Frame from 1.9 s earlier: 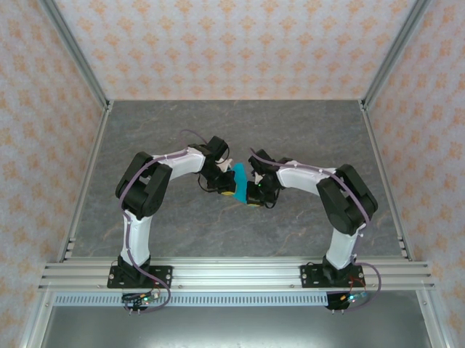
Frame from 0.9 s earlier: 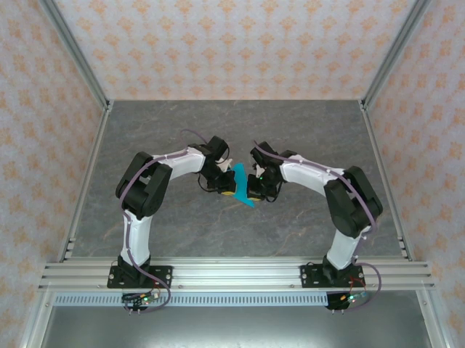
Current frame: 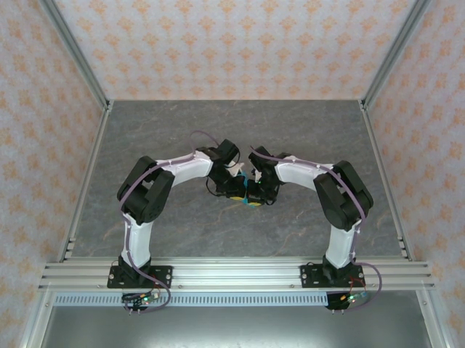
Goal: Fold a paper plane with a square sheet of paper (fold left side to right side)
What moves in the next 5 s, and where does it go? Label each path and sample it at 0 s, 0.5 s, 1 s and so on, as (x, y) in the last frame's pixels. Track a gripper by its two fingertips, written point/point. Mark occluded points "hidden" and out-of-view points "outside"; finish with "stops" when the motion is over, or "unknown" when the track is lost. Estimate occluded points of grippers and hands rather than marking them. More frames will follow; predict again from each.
robot's left gripper: (243, 198)/(243, 198) (242, 200)/(242, 200) (237, 196)/(237, 196) (225, 193)/(225, 193) (208, 183)/(212, 182) (214, 184)/(223, 179) (217, 185)/(226, 180) (218, 186)/(228, 181) (225, 186)/(233, 182) (228, 183)/(235, 180) (230, 180)/(236, 176)
robot's right gripper: (252, 204)/(252, 204) (252, 204)/(252, 204) (252, 204)/(253, 204) (252, 204)/(253, 204) (254, 202)/(254, 202) (247, 189)/(255, 188) (242, 190)/(253, 187) (245, 186)/(247, 186) (247, 185)/(248, 185) (247, 179)/(257, 176) (239, 199)/(250, 193)

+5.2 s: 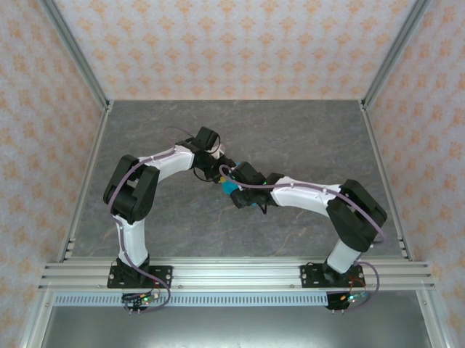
robot's left gripper: (230, 179)/(237, 175) (231, 177)/(237, 173) (229, 178)/(236, 174) (223, 166)/(233, 159) (213, 161)/(223, 154) (220, 179)/(226, 175) (228, 185)/(233, 182) (230, 188)/(235, 185) stops
robot's right gripper: (237, 197)/(248, 191) (238, 194)/(248, 188) (241, 192)/(245, 189) (242, 195)/(244, 194) (242, 196)/(243, 195) (237, 194)/(238, 194) (238, 194)/(239, 193) (237, 195)/(239, 195) (237, 187)/(242, 187) (238, 183)/(243, 185) (239, 187)/(243, 189)

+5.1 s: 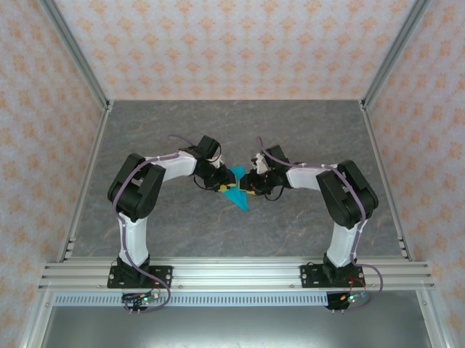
robot's left gripper: (230, 188)/(235, 186) (230, 188)/(235, 186) (230, 188)/(235, 186) (230, 188)/(235, 186) (230, 188)/(235, 185) (238, 171)/(241, 169) (240, 177)/(242, 176) (236, 181)/(238, 180) stops
robot's right gripper: (239, 188)/(243, 190) (240, 191)/(240, 191) (243, 190)/(244, 190) (245, 190)/(246, 190) (246, 191)/(246, 191) (246, 191)/(246, 191) (246, 191)/(246, 191) (246, 191)/(246, 191) (246, 184)/(249, 185) (235, 194)/(237, 195) (239, 203)/(242, 204)

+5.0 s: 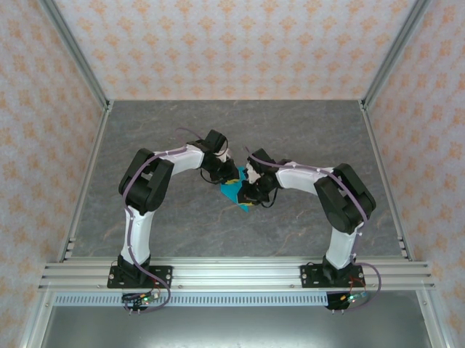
robot's left gripper: (236, 182)/(238, 181) (236, 182)/(238, 181) (236, 182)/(238, 181) (236, 184)/(238, 183) (236, 184)/(238, 183) (236, 184)/(238, 183) (235, 184)/(237, 183) (238, 184)/(238, 184) (243, 194)/(243, 194) (242, 196)/(242, 196) (235, 189)/(235, 189)
robot's right gripper: (239, 203)/(242, 204) (240, 204)/(243, 204) (242, 207)/(244, 207) (246, 212)/(247, 213) (251, 222)/(252, 222) (243, 203)/(244, 203) (247, 207)/(247, 207) stops

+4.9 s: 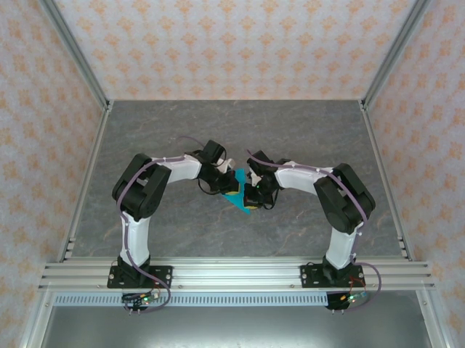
robot's left gripper: (238, 192)/(238, 192) (232, 180)/(232, 180) (226, 172)/(226, 172) (219, 165)/(219, 165) (239, 191)/(239, 191) (241, 198)/(241, 198) (240, 196)/(240, 196) (229, 178)/(229, 178) (222, 170)/(227, 168) (205, 172)/(216, 168) (218, 183)/(227, 178)
robot's right gripper: (248, 208)/(248, 208) (248, 208)/(248, 208) (248, 208)/(248, 208) (247, 208)/(248, 208) (247, 208)/(248, 208) (248, 208)/(248, 208) (248, 208)/(248, 208) (248, 208)/(248, 208) (247, 207)/(247, 207) (247, 181)/(257, 182) (256, 176)/(267, 179)

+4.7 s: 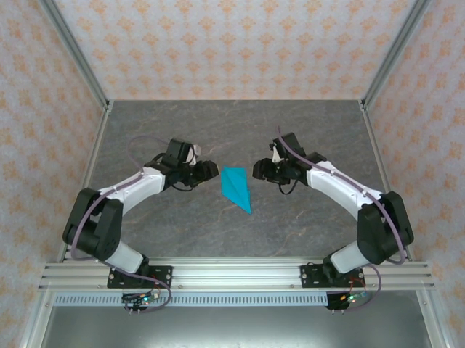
blue folded paper: (235, 187) (235, 187) (235, 187) (235, 187) (238, 184) (235, 162) (225, 137) (229, 128) (230, 130) (232, 136) (239, 143)
robot's left gripper: (208, 178)/(218, 173) (224, 181)/(232, 176) (228, 179)/(235, 175) (232, 181)/(237, 178) (236, 176)/(236, 176) (235, 150)/(235, 150) (221, 123)/(221, 123) (225, 113)/(225, 113) (227, 115)/(227, 115) (227, 119)/(227, 119) (202, 129)/(215, 124)
robot's right gripper: (255, 174)/(267, 177) (256, 176)/(267, 179) (256, 177)/(268, 180) (257, 179)/(268, 182) (263, 172)/(275, 178) (279, 150)/(290, 164) (281, 137)/(288, 151) (251, 135)/(255, 145) (234, 130)/(235, 136) (235, 135)/(236, 137) (244, 145)/(245, 146)

